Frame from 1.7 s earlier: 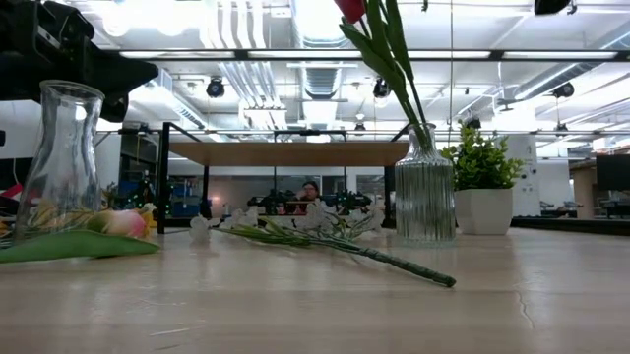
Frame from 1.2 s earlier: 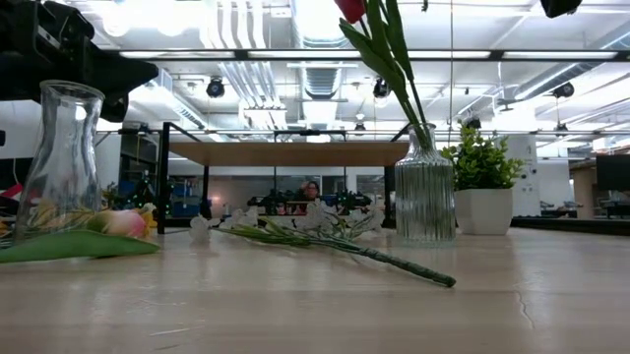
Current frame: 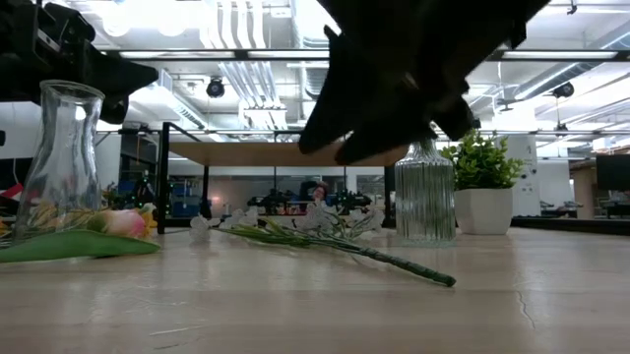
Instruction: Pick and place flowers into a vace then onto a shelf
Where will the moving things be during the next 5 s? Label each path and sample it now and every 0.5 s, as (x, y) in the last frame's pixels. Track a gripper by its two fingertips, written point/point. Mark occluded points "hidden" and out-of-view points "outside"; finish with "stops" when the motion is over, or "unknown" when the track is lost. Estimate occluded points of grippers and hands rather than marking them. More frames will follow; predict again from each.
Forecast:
white flower bunch: (313, 236) (311, 236) (317, 235) (317, 235) (318, 235) (321, 236) (295, 217) (285, 158) (300, 80) (315, 2) (275, 9)
robot's left gripper: (157, 80)/(157, 80) (157, 81)/(157, 81) (157, 81)/(157, 81) (157, 81)/(157, 81) (157, 81)/(157, 81) (157, 81)/(157, 81) (157, 81)/(157, 81) (157, 81)/(157, 81) (157, 81)/(157, 81) (128, 35)/(116, 27) outside
robot's right gripper: (307, 145)/(338, 157) (320, 253)/(351, 249) (309, 199)/(341, 203) (344, 226)/(373, 223) (356, 246)/(383, 242) (368, 279)/(389, 273) (352, 249)/(353, 248) (328, 169)/(329, 169) (301, 57)/(302, 57) outside outside

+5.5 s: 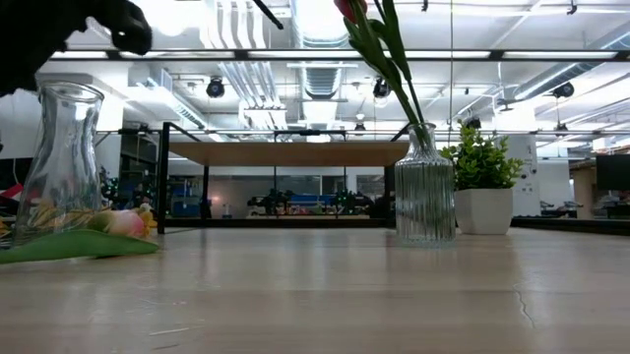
white flower bunch: (269, 14) (273, 13) (276, 13) (281, 9) (275, 8) (193, 36) (138, 31) (104, 41) (100, 55) (95, 69) (91, 84)
robot's left gripper: outside outside outside outside outside outside outside outside outside (130, 3)/(130, 3) (131, 52)/(130, 52)

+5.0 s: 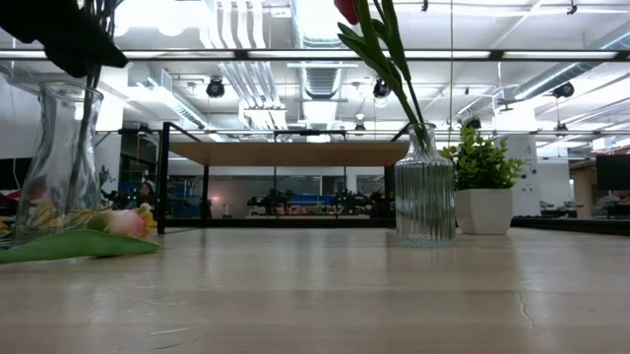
yellow flower bunch: (75, 220) (75, 220) (75, 220) (75, 220) (75, 220) (75, 220) (75, 220) (75, 220) (76, 221) (80, 219) (88, 210)
robot's left gripper: (131, 52)/(130, 52) (120, 47)/(94, 10) (86, 39)/outside (68, 84)/(77, 62) (50, 122)/(77, 108) (59, 139)/(91, 135) (72, 163)/(104, 161) (87, 186)/(121, 182) (65, 208)/(100, 210) (55, 238)/(88, 239) (85, 230)/(86, 230)

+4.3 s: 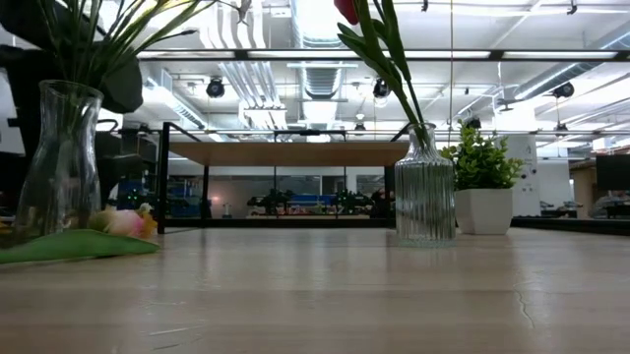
yellow flower bunch: (77, 222) (85, 213) (93, 205) (102, 117) (115, 61) (110, 37) (94, 26) (76, 23) (82, 23) (90, 29) (99, 40)
robot's left gripper: (58, 234)/(95, 234) (73, 234)/(86, 234) (102, 202)/(102, 202) (129, 116)/(129, 116) (150, 60)/(150, 60) (154, 22)/(154, 22) outside outside outside outside outside

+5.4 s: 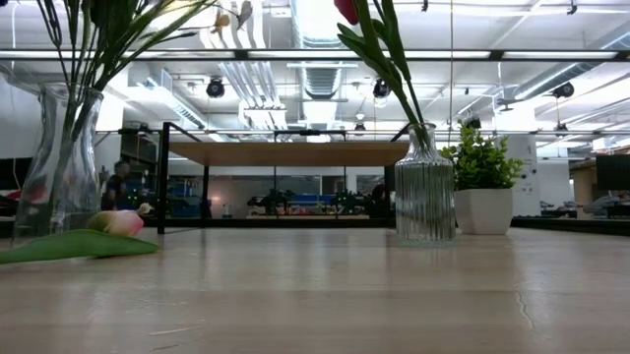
yellow flower bunch: (106, 49) (101, 65) (96, 80) (94, 87) stops
pink tulip: (80, 239) (80, 239) (80, 239) (80, 239) (80, 239) (80, 239) (80, 239) (80, 239) (80, 239) (87, 238) (110, 184)

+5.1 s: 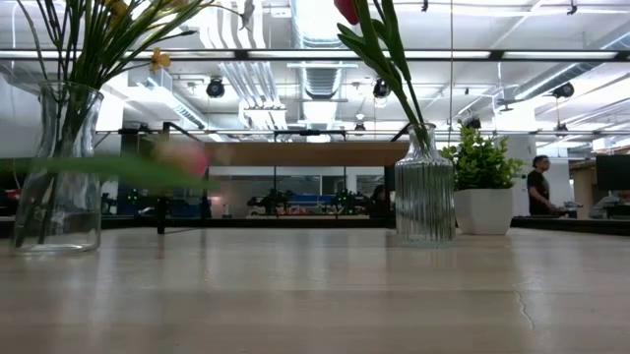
pink tulip: (116, 166) hidden hidden hidden hidden hidden hidden hidden (441, 57) (438, 59) (435, 61)

